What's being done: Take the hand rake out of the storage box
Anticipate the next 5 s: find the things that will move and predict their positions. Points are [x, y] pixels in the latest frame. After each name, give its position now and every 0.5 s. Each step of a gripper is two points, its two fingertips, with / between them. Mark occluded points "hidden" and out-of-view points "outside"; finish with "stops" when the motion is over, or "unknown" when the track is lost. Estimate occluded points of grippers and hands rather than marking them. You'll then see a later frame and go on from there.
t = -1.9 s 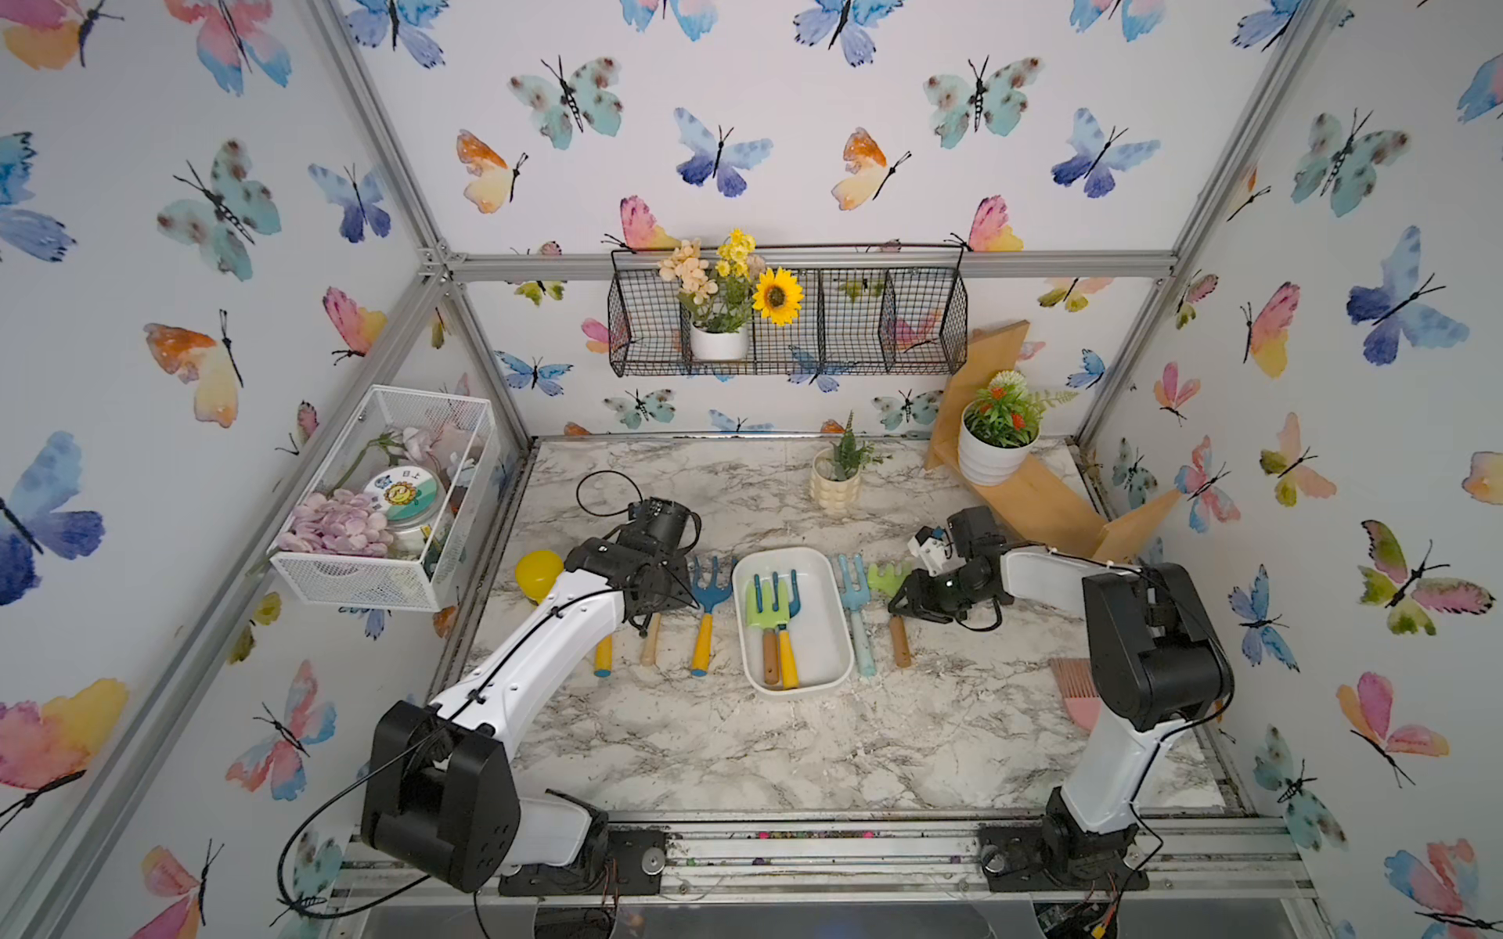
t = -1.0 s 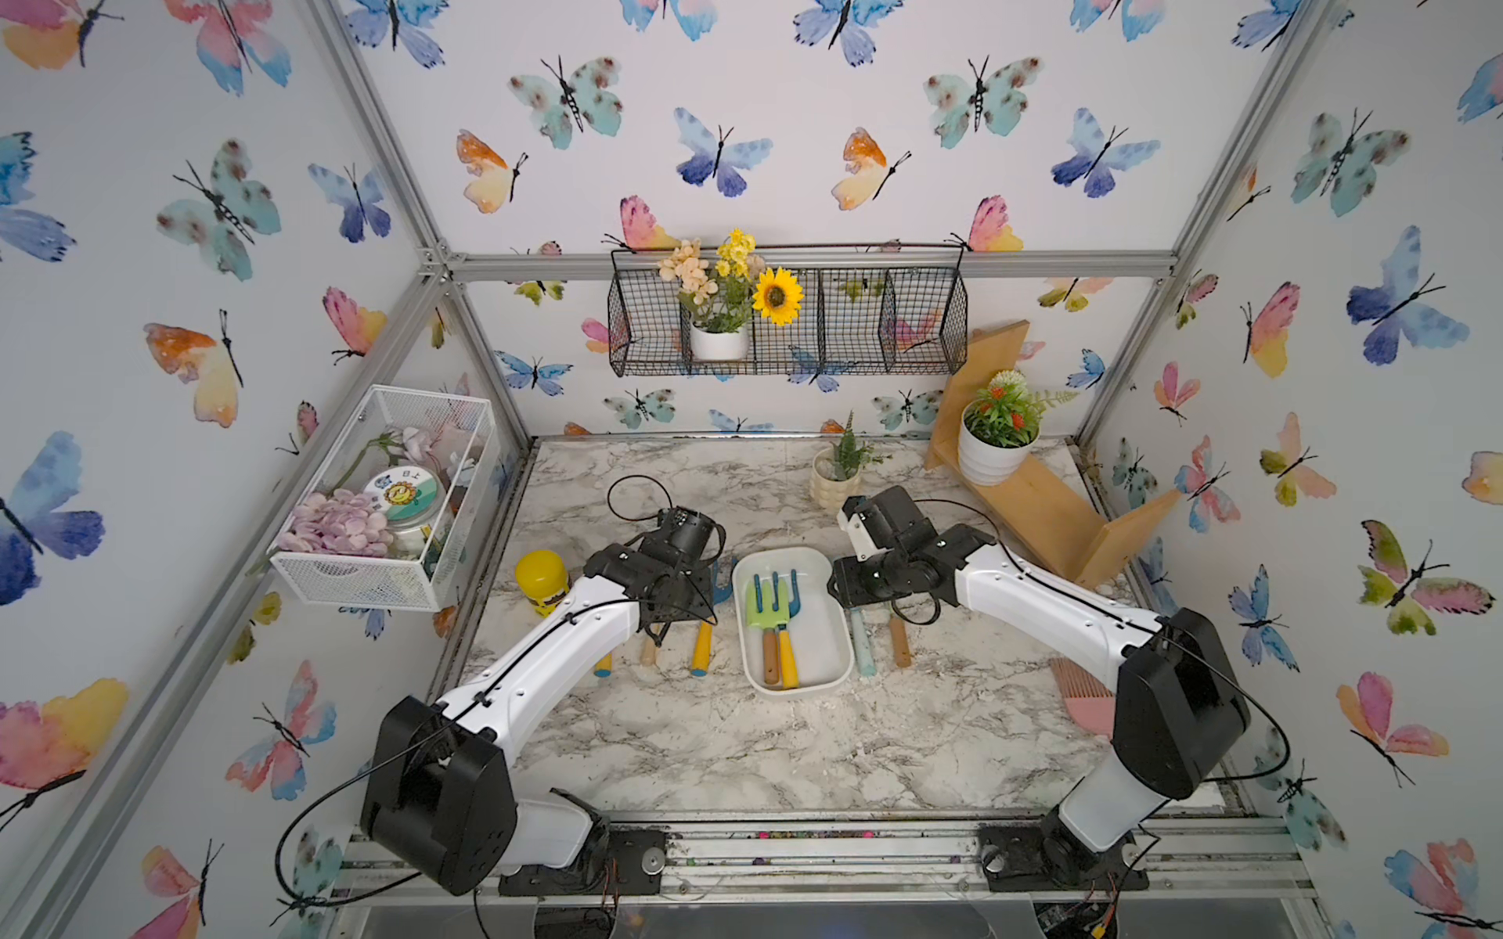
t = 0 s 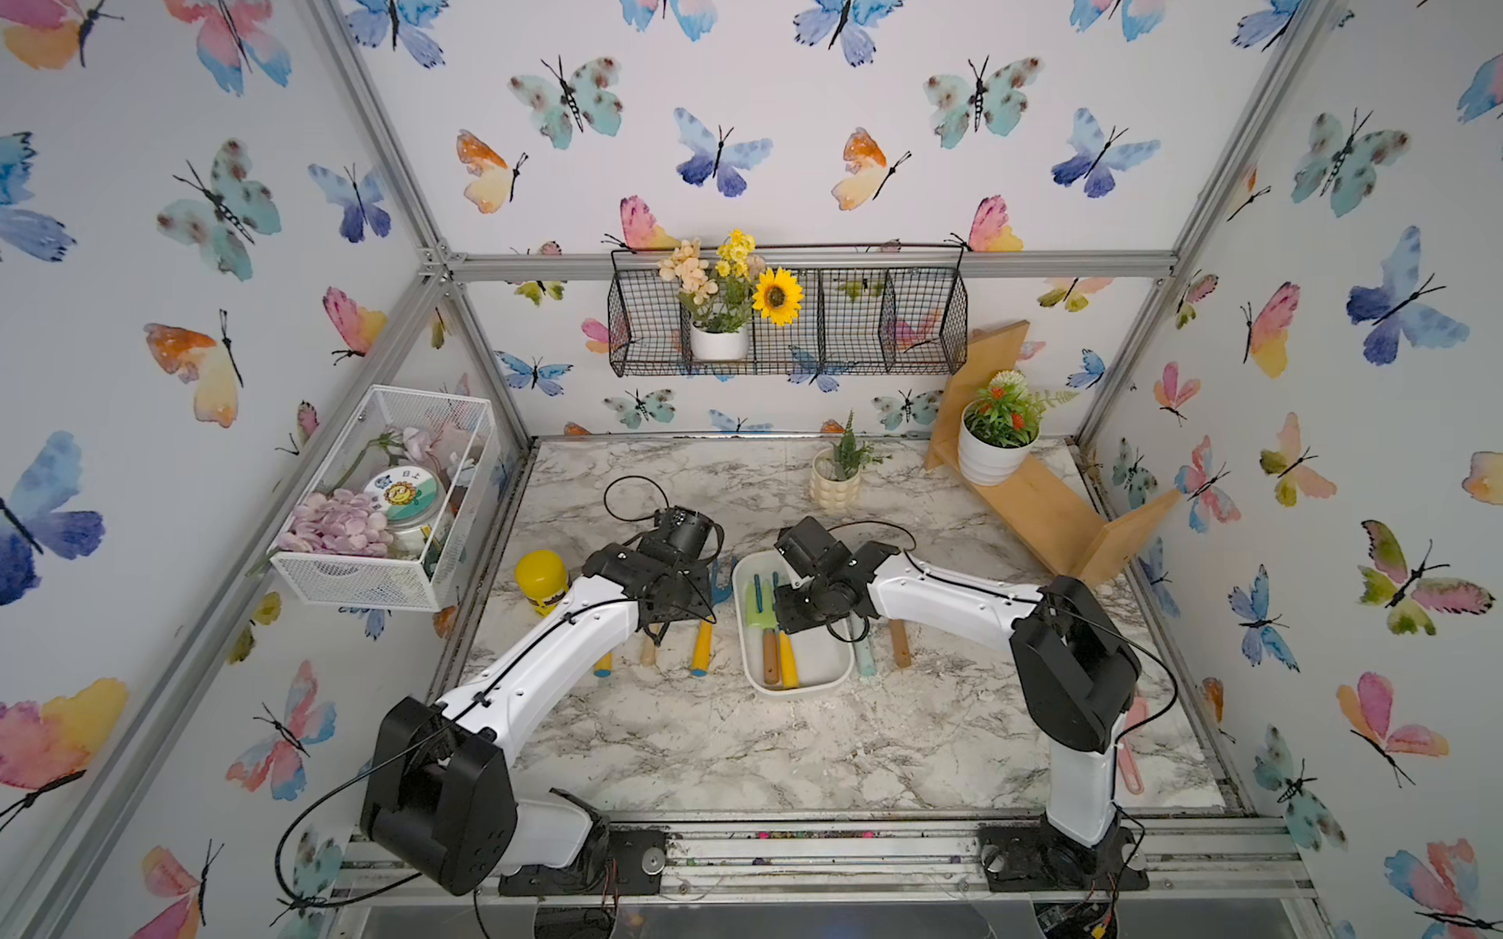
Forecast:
green hand rake with wooden handle: [768, 627] [768, 627] [766, 627] [766, 612] [809, 594] [918, 572] [938, 591] [941, 603] [940, 615] stops
robot's right gripper: [774, 614]/[795, 609] [757, 633]/[777, 627] [756, 647]/[776, 642] [762, 640]/[777, 637] [781, 603]/[796, 601] [917, 579]/[931, 581] [937, 604]/[951, 604] [939, 624]/[953, 624] [936, 630]/[951, 630] [930, 629]/[954, 630] [919, 581]/[950, 582]

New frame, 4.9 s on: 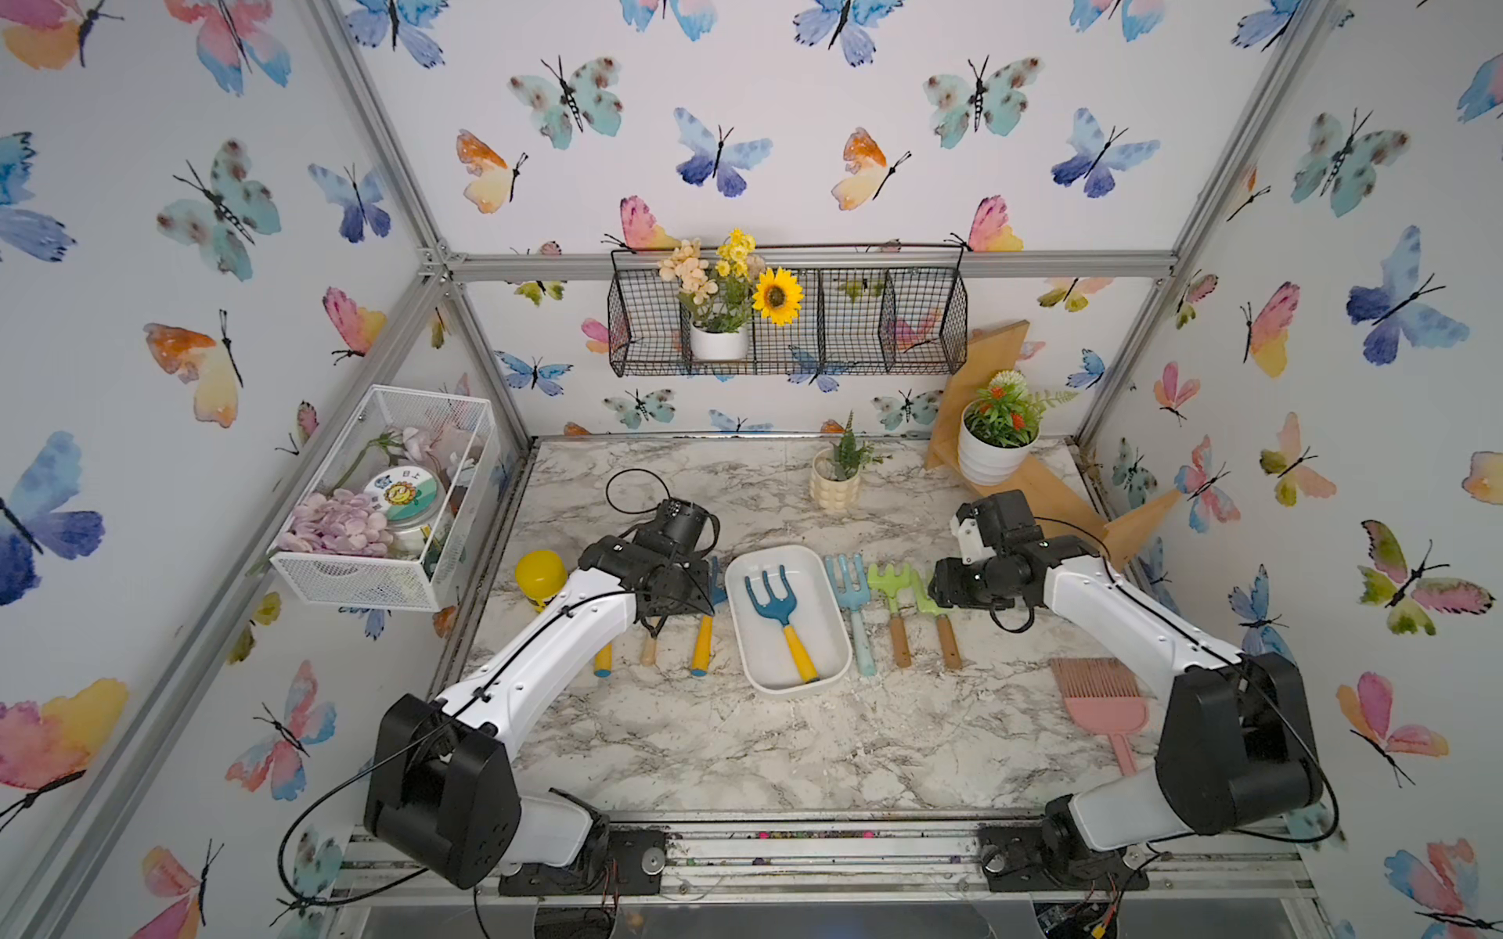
blue hand rake with yellow handle: [784, 620] [784, 620] [784, 620] [784, 620] [784, 620] [784, 611] [803, 582] [761, 622] [780, 620] stops
robot's right gripper: [928, 589]/[958, 591] [810, 596]/[840, 589] [779, 633]/[807, 624] [781, 640]/[803, 634] [783, 639]/[798, 635] [784, 632]/[795, 630] [806, 594]/[816, 592] [903, 576]/[912, 576] [822, 591]/[839, 588] [777, 630]/[801, 627] [765, 635]/[789, 634]

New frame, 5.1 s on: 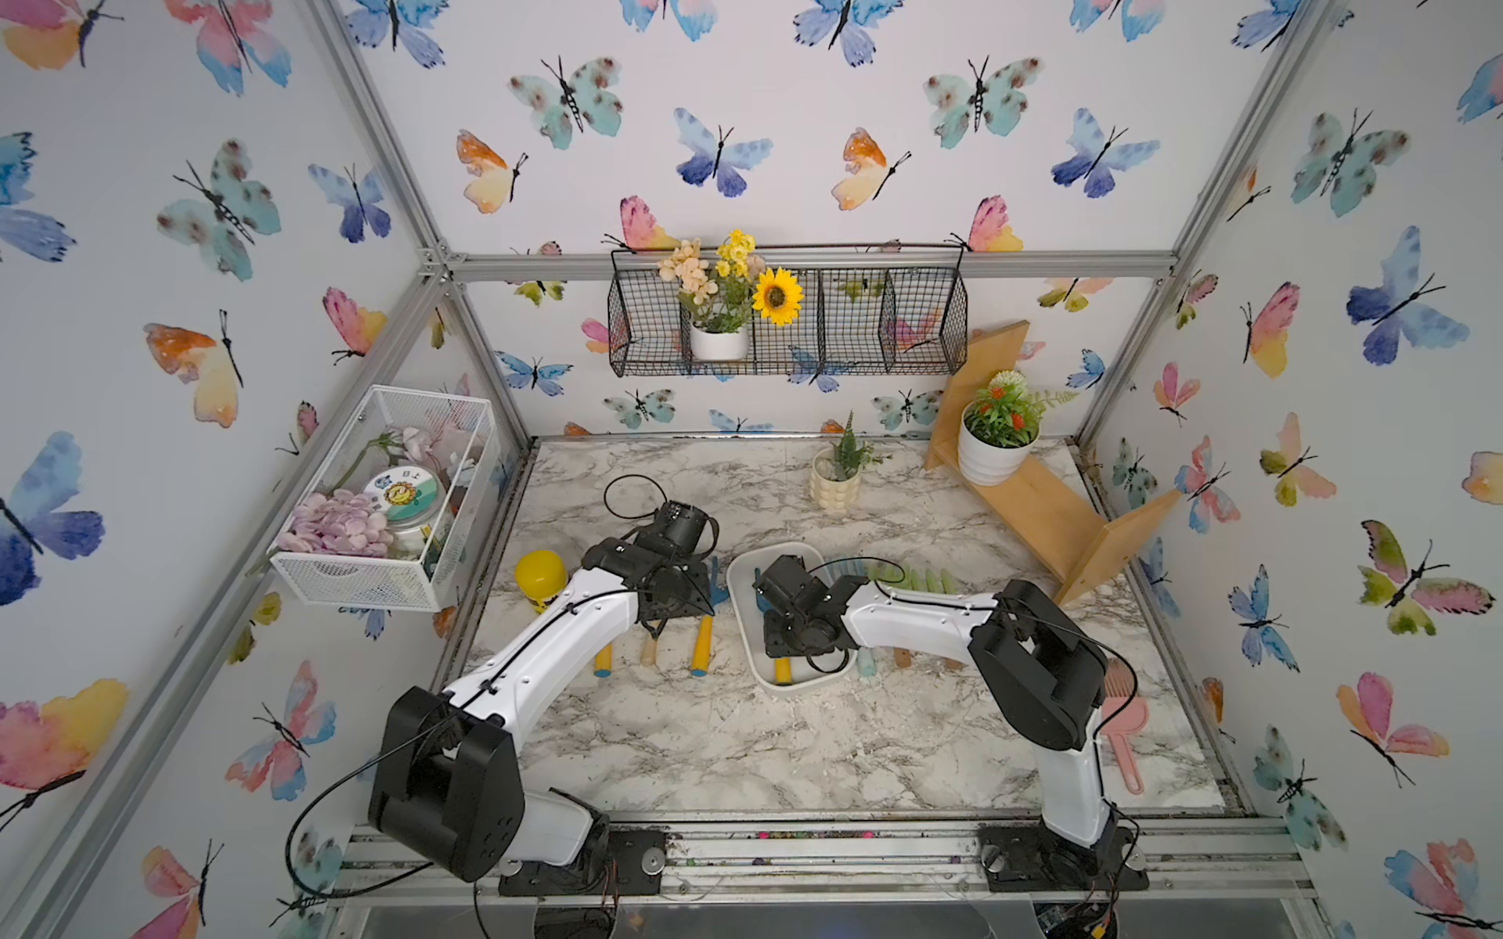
blue hand rake with yellow handle: [780, 620] [784, 616] [787, 595] [868, 550] [957, 567] [988, 589] [987, 603] stops
robot's left gripper: [672, 600]/[697, 597] [671, 600]/[697, 598] [672, 597]/[697, 594] [672, 592]/[697, 590] [669, 591]/[694, 589] [665, 594]/[691, 591] [665, 595]/[690, 592] [662, 596]/[688, 593] [660, 588]/[685, 585] [619, 571]/[643, 564] [558, 590]/[619, 570]
robot's right gripper: [766, 637]/[788, 636] [773, 633]/[785, 633] [772, 606]/[784, 606] [874, 551]/[886, 551] [962, 580]/[975, 580] [993, 597]/[1006, 596] [987, 612]/[999, 611] [981, 621]/[993, 621] [976, 622]/[998, 621] [974, 557]/[1018, 557] [977, 570]/[1036, 572]

